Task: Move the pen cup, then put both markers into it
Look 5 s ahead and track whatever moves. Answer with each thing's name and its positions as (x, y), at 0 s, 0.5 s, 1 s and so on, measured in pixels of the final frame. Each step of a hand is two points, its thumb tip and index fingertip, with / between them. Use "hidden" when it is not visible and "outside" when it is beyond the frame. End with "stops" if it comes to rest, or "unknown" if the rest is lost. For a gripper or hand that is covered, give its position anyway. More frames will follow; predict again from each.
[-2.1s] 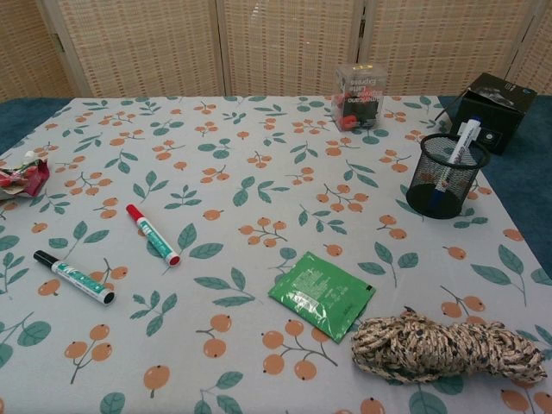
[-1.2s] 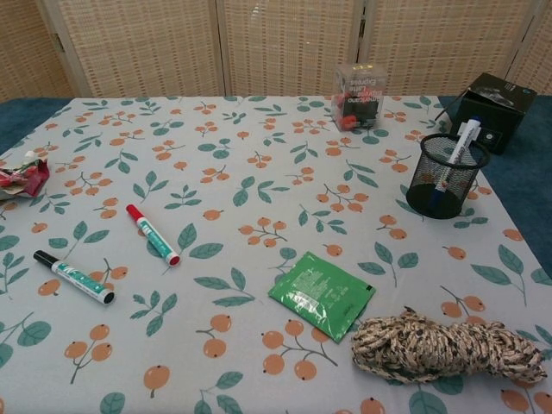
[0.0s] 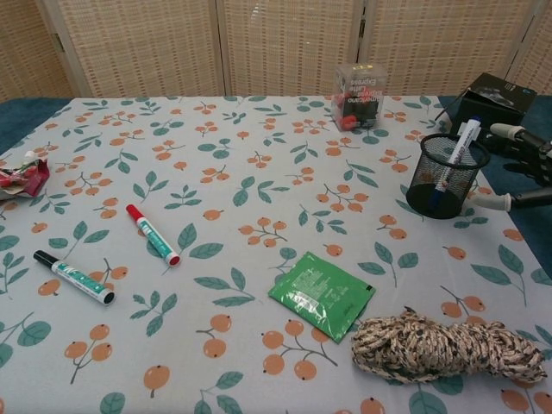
black mesh pen cup: (445, 176) (441, 174) (392, 157) (315, 152) (239, 175) (219, 188) (209, 192) stops
blue-capped white marker: (455, 163) (450, 160) (401, 143) (325, 139) (247, 163) (223, 175) (210, 179) stops
right robot hand: (472, 198)/(492, 129) (440, 192)/(452, 143) (392, 178)/(403, 127) (315, 175)/(326, 123) (239, 197)/(249, 146) (217, 208)/(226, 159) (216, 210)/(228, 132) (304, 182)/(298, 82) outside outside outside

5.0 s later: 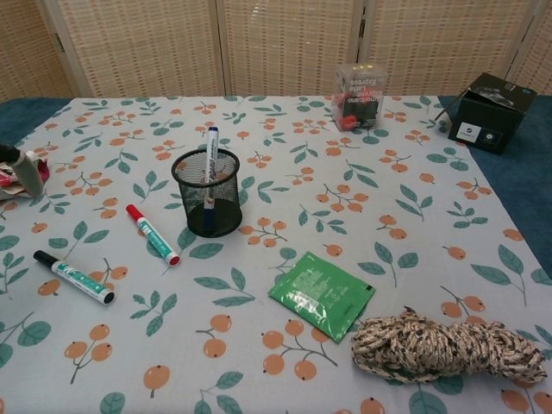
black-capped marker: (74, 277) (74, 277) (74, 277) (74, 277) (75, 278) (70, 269) (53, 232) (64, 147) (154, 82) (198, 87) (203, 108)
left robot hand: (0, 237)/(38, 193) (42, 273)/(78, 237) (58, 282)/(86, 259) (68, 289)/(90, 269) (74, 294)/(92, 277) (74, 289)/(87, 272) (65, 253)/(67, 229) (81, 157)/(68, 123) (171, 76)/(155, 47) (212, 78)/(195, 61) (217, 98)/(199, 84)

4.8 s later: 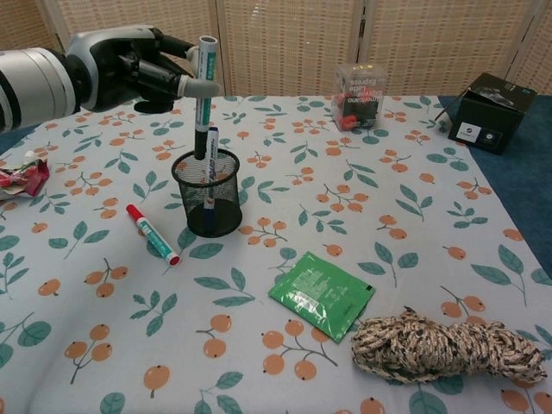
black-capped marker: (204, 97) (206, 132) (218, 179) stops
red-capped marker: (154, 235) (154, 235) (154, 235) (154, 235) (154, 235) (154, 235) (154, 235) (154, 235) (151, 239) (143, 235) (120, 173)
left robot hand: (219, 89)/(201, 72) (206, 112)/(195, 88) (152, 145)/(167, 91) (59, 213)/(90, 176) (106, 242)/(125, 223) (138, 253)/(157, 238) (150, 253)/(167, 240) (155, 253)/(172, 242) (158, 257)/(173, 246) (160, 254)/(169, 242) (139, 182)/(146, 162)

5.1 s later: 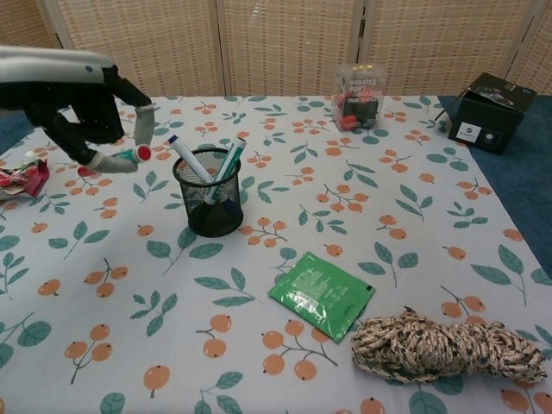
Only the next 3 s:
red-capped marker: (116, 161) (174, 82) (211, 102) (209, 141) (221, 180) stops
left robot hand: (135, 167)/(141, 147) (189, 57)/(182, 41) (225, 71)/(217, 58) (221, 110)/(213, 99) (148, 134)/(166, 61) outside outside

